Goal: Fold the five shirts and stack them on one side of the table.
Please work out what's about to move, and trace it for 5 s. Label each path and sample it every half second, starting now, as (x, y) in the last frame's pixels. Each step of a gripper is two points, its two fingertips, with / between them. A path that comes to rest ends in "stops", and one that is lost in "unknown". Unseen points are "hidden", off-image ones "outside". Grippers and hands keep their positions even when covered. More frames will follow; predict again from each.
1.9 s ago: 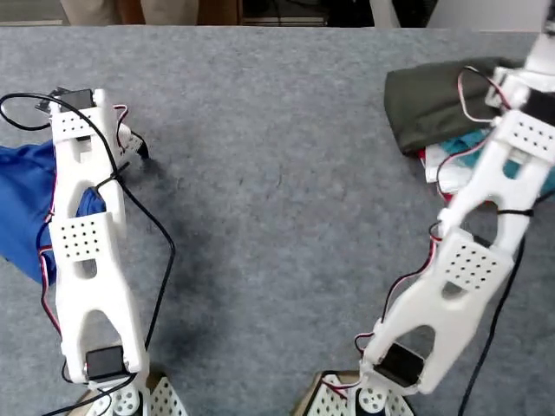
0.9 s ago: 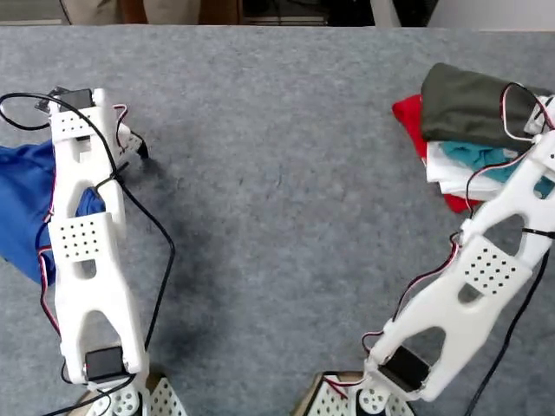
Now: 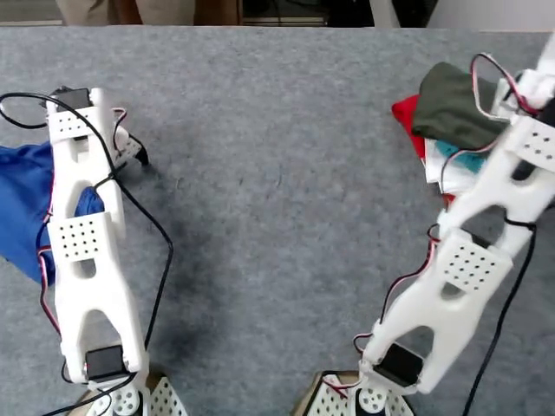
blue printed T-shirt: (47, 208) (47, 208) (53, 208) (60, 208) (116, 201) (189, 214) (212, 225) (210, 225) stops
left gripper: (147, 165)/(114, 179) (102, 156)/(68, 176) (87, 179)/(65, 193) (71, 203)/(61, 209) (149, 203)/(143, 208) (214, 213)/(206, 223) (187, 233)/(175, 248) (133, 248)/(114, 267) (78, 264)/(54, 287) (69, 267)/(42, 291) (76, 271)/(48, 293)
right gripper: (503, 128)/(532, 139) (375, 143)/(405, 149) (356, 157)/(387, 160) (338, 170)/(368, 171) (341, 172)/(372, 170) (349, 175)/(379, 171) (316, 184)/(345, 179) (262, 192)/(289, 187) (208, 200)/(233, 194) (212, 191)/(232, 182) (263, 163)/(287, 154)

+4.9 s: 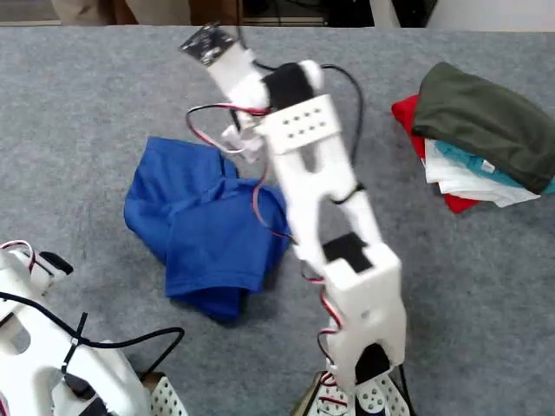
blue printed T-shirt: (207, 225) (207, 225) (207, 225) (207, 225) (200, 226) (159, 240) (126, 253) (124, 261) (132, 259) (163, 250) (194, 245)
left gripper: (73, 270)/(45, 293) (90, 272)/(59, 294) (167, 222)/(146, 250) (209, 228)/(176, 245) (165, 236)/(158, 240) (94, 248)/(88, 254) (39, 259)/(33, 266) (46, 267)/(40, 274) (47, 259)/(40, 268) (85, 243)/(62, 260) (148, 250)/(117, 261)
right gripper: (251, 159)/(274, 150) (313, 179)/(340, 169) (323, 213)/(351, 203) (319, 225)/(347, 214) (319, 225)/(347, 214) (250, 200)/(276, 190) (193, 183)/(214, 176) (182, 202)/(192, 197) (205, 184)/(212, 179) (258, 178)/(265, 174) (300, 188)/(308, 185)

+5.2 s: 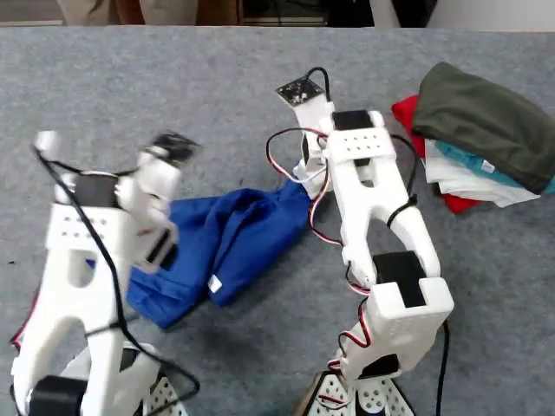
left gripper: (173, 259)/(143, 264) (189, 269)/(161, 270) (205, 279)/(178, 275) (217, 287)/(192, 279) (213, 290)/(187, 279) (213, 290)/(187, 279) (212, 290)/(186, 279) (212, 290)/(186, 280) (212, 289)/(187, 282) (195, 259)/(178, 257) (179, 228)/(169, 232)
right gripper: (310, 192)/(318, 189) (309, 194)/(318, 190) (308, 195)/(317, 191) (308, 196)/(317, 192) (308, 196)/(317, 192) (308, 196)/(317, 192) (308, 196)/(317, 192) (308, 196)/(317, 192) (308, 196)/(317, 192) (310, 197)/(324, 192) (312, 199)/(332, 192)

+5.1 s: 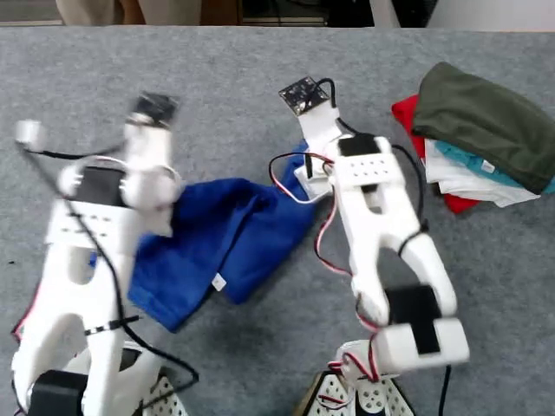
blue printed T-shirt: (210, 239) (215, 250) (219, 260) (223, 269) (225, 269) (226, 268) (226, 265) (226, 262) (226, 262) (226, 263) (225, 258)
left gripper: (175, 222)/(167, 227) (143, 230)/(135, 235) (110, 238)/(103, 244) (86, 247)/(79, 253) (94, 258)/(88, 265) (99, 264)/(93, 271) (98, 261)/(92, 268) (98, 258)/(92, 265) (101, 252)/(95, 259) (106, 246)/(99, 252) (108, 241)/(101, 247)
right gripper: (312, 199)/(333, 192) (328, 224)/(348, 212) (344, 248)/(363, 231) (347, 261)/(365, 241) (293, 226)/(315, 213) (260, 194)/(285, 185) (260, 169)/(283, 159) (260, 144)/(281, 133) (262, 155)/(280, 147) (264, 176)/(280, 169) (268, 166)/(281, 161)

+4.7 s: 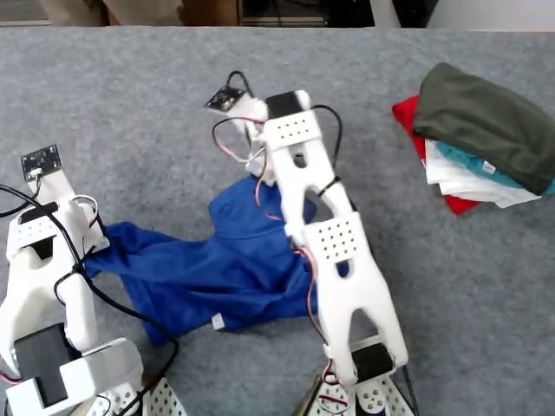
blue printed T-shirt: (225, 263) (224, 254) (223, 244) (225, 225) (240, 186) (263, 231) (286, 275) (277, 259) (260, 228) (244, 197) (238, 168)
left gripper: (108, 244)/(101, 250) (108, 239)/(101, 246) (109, 235)/(102, 242) (97, 211)/(90, 219) (43, 136)/(36, 146) (30, 182)/(21, 190) (17, 228)/(6, 234) (25, 205)/(14, 210) (38, 165)/(26, 169) (51, 125)/(39, 128) (65, 85)/(54, 89)
right gripper: (265, 184)/(279, 179) (270, 155)/(282, 150) (275, 126)/(285, 121) (298, 83)/(306, 79) (387, 32)/(397, 28) (456, 155)/(467, 152) (526, 279)/(538, 275) (494, 227)/(506, 224) (437, 132)/(450, 129) (381, 36)/(393, 35) (366, 13)/(377, 11)

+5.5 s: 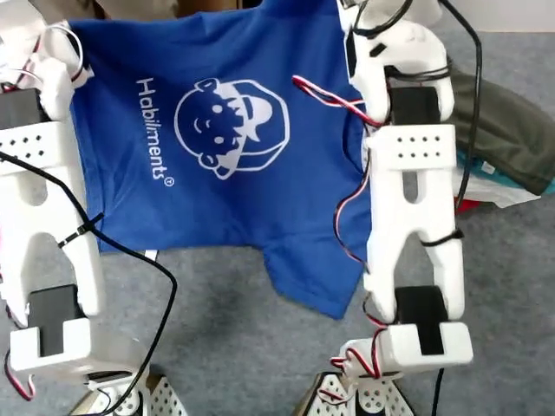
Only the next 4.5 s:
blue printed T-shirt: (235, 139) (241, 114) (241, 92) (262, 130) (289, 183) (317, 236) (257, 173) (250, 160) (251, 159) (269, 189)
left gripper: (80, 45)/(70, 50) (73, 31)/(63, 38) (38, 15)/(27, 21) (25, 69)/(14, 74) (18, 141)/(8, 144) (12, 212)/(2, 215) (51, 124)/(38, 123) (88, 115)/(79, 116) (106, 106)/(97, 110) (158, 178)/(150, 183)
right gripper: (361, 7)/(371, 4) (372, 2)/(382, 0) (395, 2)/(407, 0) (440, 32)/(453, 29) (490, 70)/(503, 66) (539, 108)/(553, 102) (399, 7)/(412, 5) (357, 7)/(368, 4) (349, 16)/(359, 12) (351, 68)/(360, 63)

